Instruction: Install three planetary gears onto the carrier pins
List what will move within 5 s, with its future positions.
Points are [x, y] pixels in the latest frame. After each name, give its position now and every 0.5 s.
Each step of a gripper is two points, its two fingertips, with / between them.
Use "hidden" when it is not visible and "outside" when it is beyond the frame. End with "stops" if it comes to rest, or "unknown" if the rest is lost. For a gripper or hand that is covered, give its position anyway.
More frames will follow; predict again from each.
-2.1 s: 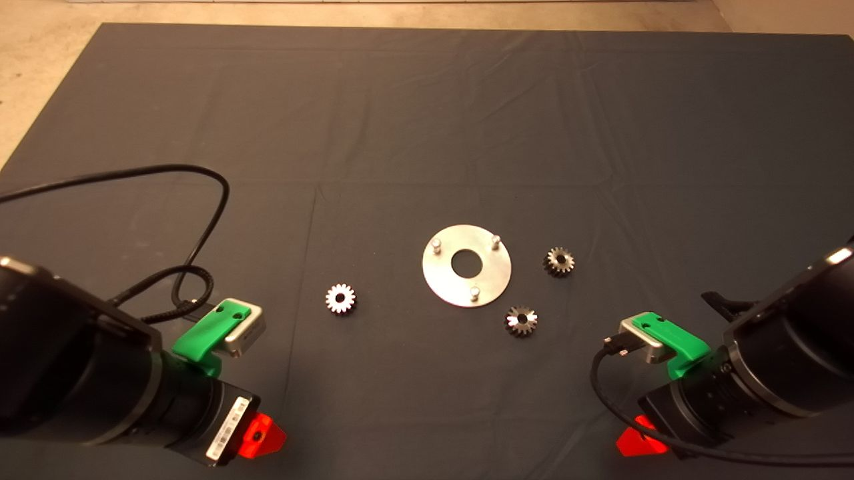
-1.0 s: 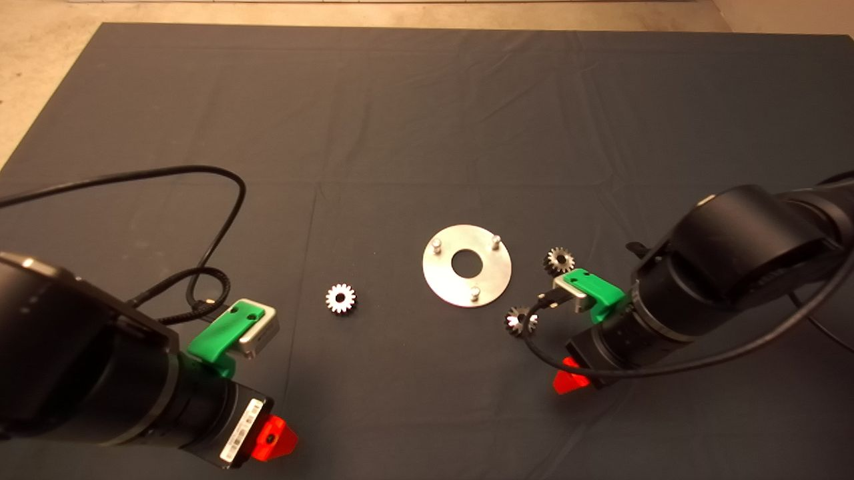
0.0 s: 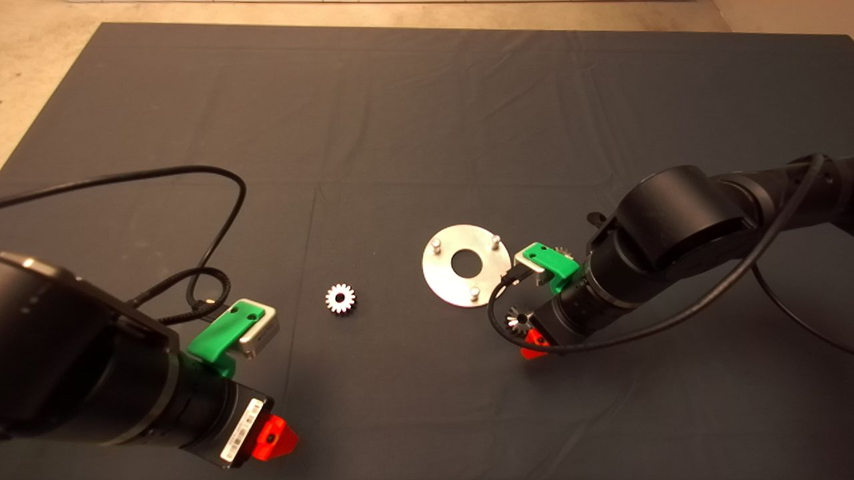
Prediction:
robot's right gripper: [527, 351]/[567, 321] [518, 337]/[556, 305] [512, 343]/[545, 308] [512, 351]/[543, 313] [517, 344]/[546, 306] [518, 333]/[545, 299] [519, 329]/[541, 300] [519, 328]/[537, 304] [520, 331]/[534, 311] stops

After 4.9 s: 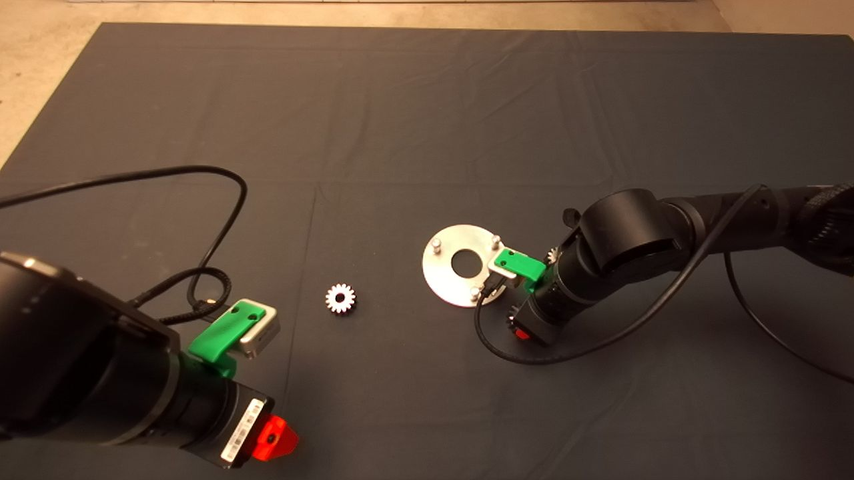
dark steel gear: [523, 320] [523, 320] [525, 314] [514, 304] [500, 294] [488, 284] [482, 278] [481, 281] stops
robot's right gripper: [521, 331]/[533, 314] [522, 330]/[533, 314] [523, 327]/[532, 313] [524, 300]/[533, 285] [507, 300]/[515, 284] [485, 298]/[494, 282] [480, 292]/[489, 277] [481, 295]/[490, 279] stops

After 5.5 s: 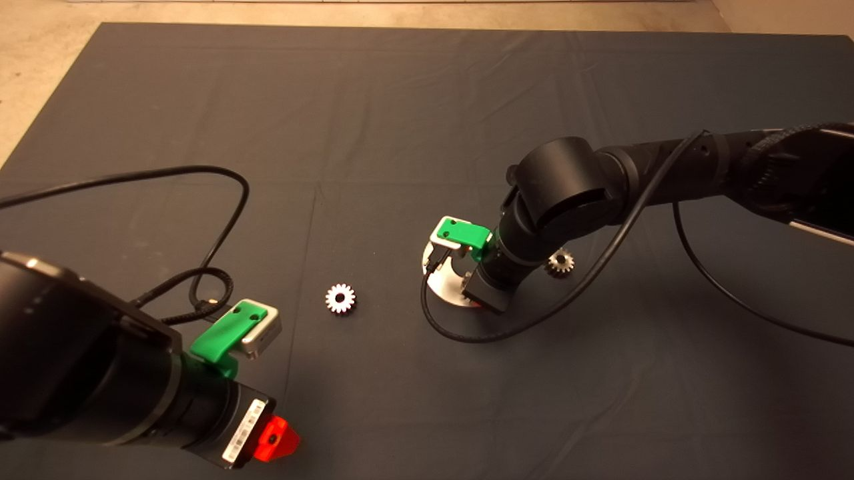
robot's right gripper: [477, 298]/[485, 283] [478, 300]/[485, 285] [479, 306]/[487, 291] [479, 307]/[487, 291] [479, 307]/[487, 291] [479, 308]/[488, 290] [479, 308]/[488, 290] [478, 313]/[490, 289] [484, 314]/[501, 282] [555, 273]/[577, 247] [573, 268]/[596, 243]

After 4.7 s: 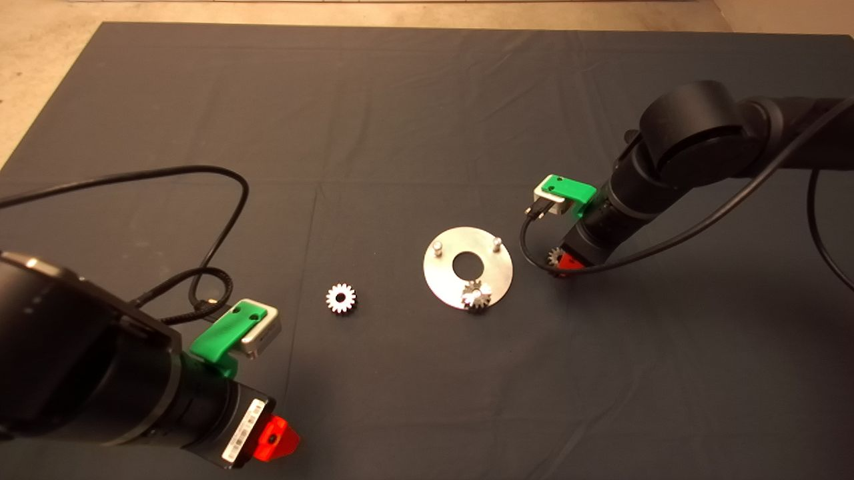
robot's right gripper: [565, 270]/[587, 244] [573, 268]/[596, 244] [573, 281]/[596, 257] [573, 287]/[595, 263] [574, 283]/[595, 260] [571, 283]/[593, 260] [566, 284]/[587, 261] [559, 284]/[580, 261] [559, 280]/[577, 260] stops

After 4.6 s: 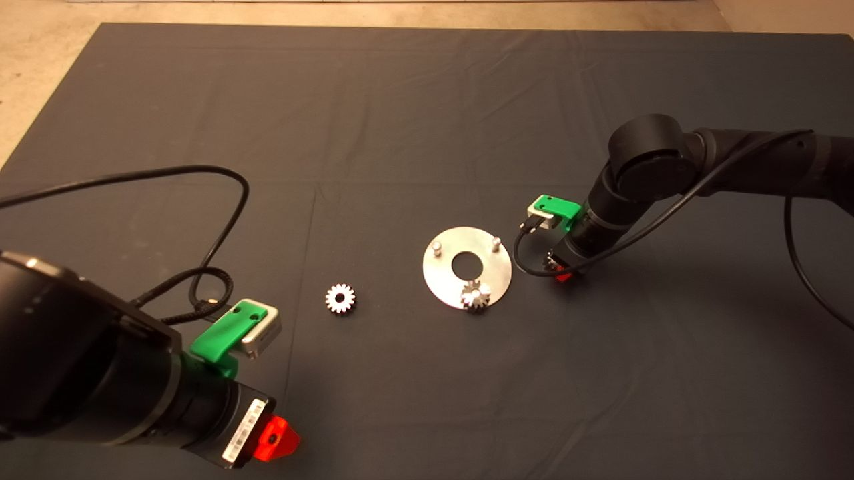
dark steel gear: [559, 261] [559, 261] [559, 261] [561, 263] [562, 264] [564, 265] [565, 261] [540, 254] [520, 247] [513, 243] [511, 241]
robot's right gripper: [562, 277]/[575, 262] [563, 275]/[575, 262] [563, 274]/[574, 263] [565, 275]/[574, 265] [567, 275]/[575, 266] [571, 278]/[580, 269] [569, 275]/[577, 266] [550, 265]/[558, 254] [525, 259]/[533, 248] [518, 253]/[527, 242] [517, 250]/[526, 240]

